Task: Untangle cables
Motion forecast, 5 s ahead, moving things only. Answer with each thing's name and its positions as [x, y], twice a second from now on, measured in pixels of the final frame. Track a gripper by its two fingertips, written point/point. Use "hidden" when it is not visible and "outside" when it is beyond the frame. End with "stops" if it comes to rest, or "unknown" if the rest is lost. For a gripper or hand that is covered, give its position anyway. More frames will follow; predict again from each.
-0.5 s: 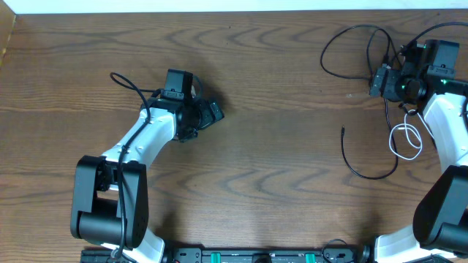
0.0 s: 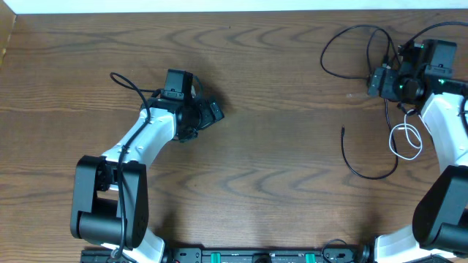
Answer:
robot's left gripper: [196, 130]/[222, 114] [196, 130]/[222, 114] [196, 130]/[222, 114] [196, 130]/[222, 114] [196, 130]/[222, 114] [196, 130]/[222, 114] [196, 130]/[222, 114] [196, 130]/[222, 114] [193, 129]/[220, 114] [187, 127]/[214, 112] [169, 114]/[199, 100]
robot's right gripper: [368, 79]/[403, 85] [349, 78]/[391, 75] [344, 109]/[386, 102] [346, 131]/[392, 118] [335, 152]/[374, 143] stops

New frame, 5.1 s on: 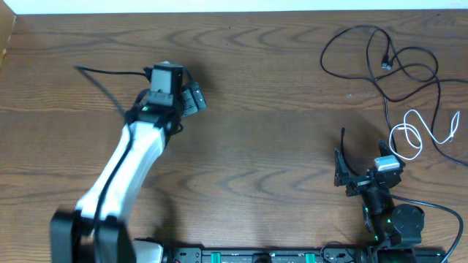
robot's left gripper: [164, 106]/[196, 94] [151, 135]/[184, 125] [151, 140]/[183, 131] [151, 153]/[182, 144] [143, 155]/[175, 146] [136, 152]/[171, 145] stops

